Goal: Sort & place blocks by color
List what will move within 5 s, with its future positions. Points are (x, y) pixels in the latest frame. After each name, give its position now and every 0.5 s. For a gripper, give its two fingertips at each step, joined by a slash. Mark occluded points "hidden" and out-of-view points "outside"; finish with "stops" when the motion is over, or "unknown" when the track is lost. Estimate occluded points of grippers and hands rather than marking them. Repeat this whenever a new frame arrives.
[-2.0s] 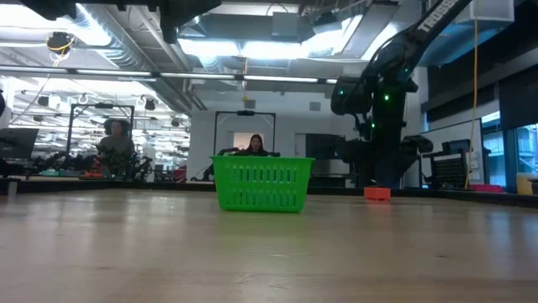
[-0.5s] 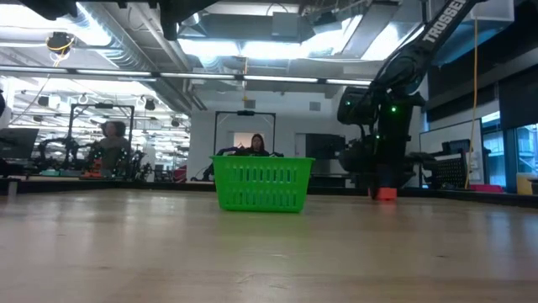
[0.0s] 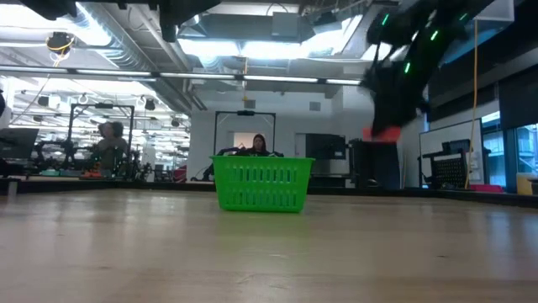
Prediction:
red block: (382, 134) (362, 52) (351, 2) (347, 2) (318, 22) (282, 52) hidden hidden hidden hidden hidden
robot's right gripper: (372, 136)/(380, 138) outside/(346, 15) outside/(340, 7) outside/(340, 7) (308, 9)/(312, 22) (265, 100)/(274, 106) (269, 157)/(279, 162) (267, 156)/(282, 164) (275, 116)/(288, 124) (331, 35)/(335, 59) outside/(345, 9)

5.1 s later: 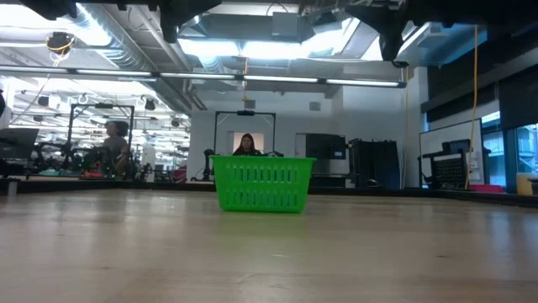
red block: hidden hidden hidden hidden hidden hidden (12, 146) (115, 89) (217, 43) (251, 27) (263, 11)
robot's left gripper: outside (201, 31)/(206, 2) outside outside outside outside outside (158, 85)/(167, 75) (231, 40)/(237, 31) (265, 20)/(268, 8) (268, 6)/outside

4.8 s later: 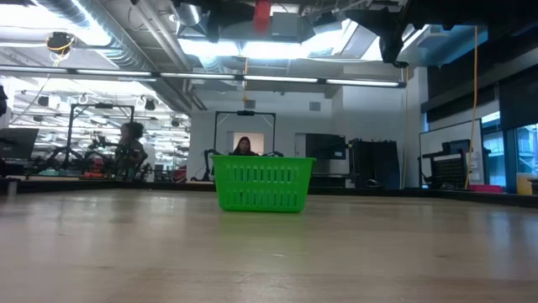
red block: (262, 14) (265, 5) (276, 3) (287, 1) (286, 2) (286, 3) (295, 9) (297, 10) (302, 13) (338, 13) (319, 34)
robot's left gripper: (267, 13)/outside outside outside outside outside outside (300, 5)/outside (300, 6)/outside (294, 4)/outside outside (229, 12)/outside
robot's right gripper: outside/(345, 14) outside/(343, 19) outside/(309, 22) outside/(302, 22) outside/(286, 22) outside/(283, 27) outside/(283, 25) outside/(283, 18) (290, 7)/(290, 25) (327, 9)/(326, 26) (332, 16)/(332, 33)

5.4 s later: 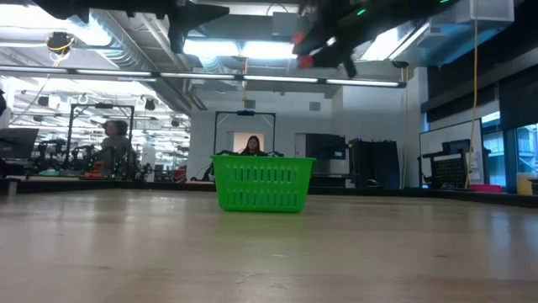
red block: (303, 51) (283, 135) (282, 154) (282, 155) (282, 154) hidden hidden hidden hidden hidden hidden
robot's left gripper: (229, 10)/outside (229, 10)/outside (229, 7)/outside (229, 1)/outside (229, 1)/outside (229, 1)/outside (229, 1)/outside (229, 1)/outside (229, 1)/outside (229, 3)/outside outside
robot's right gripper: (292, 56)/(299, 66) (267, 139)/(276, 145) (270, 157)/(280, 163) (272, 158)/(282, 164) (271, 156)/(282, 164) (268, 153)/(281, 162) (266, 152)/(282, 163) (275, 105)/(287, 115) (333, 36)/(334, 57) (347, 9)/(343, 35) (347, 9)/(342, 33)

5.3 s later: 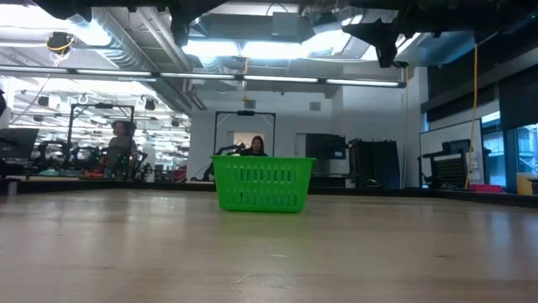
robot's right gripper: (347, 4)/(342, 28) outside/(342, 24) outside/(362, 3) outside outside outside outside outside outside outside outside

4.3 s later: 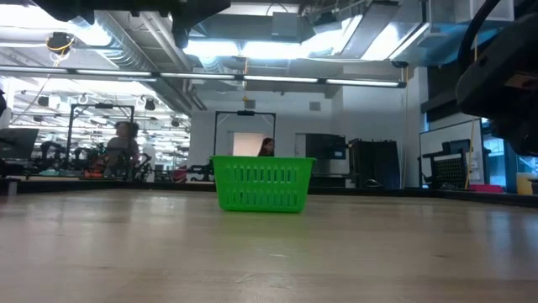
red block: hidden hidden hidden (445, 53) (331, 22) (306, 1) (302, 5) (293, 31) (274, 127) (276, 162) hidden
robot's left gripper: (230, 3)/outside (230, 3)/outside (230, 3)/outside (230, 2)/outside outside outside outside outside stops
robot's right gripper: outside outside outside (392, 37)/(400, 63) outside/(309, 10) outside outside (288, 10)/(290, 27) (269, 123)/(278, 127) (268, 152)/(279, 158) (271, 130)/(282, 136)

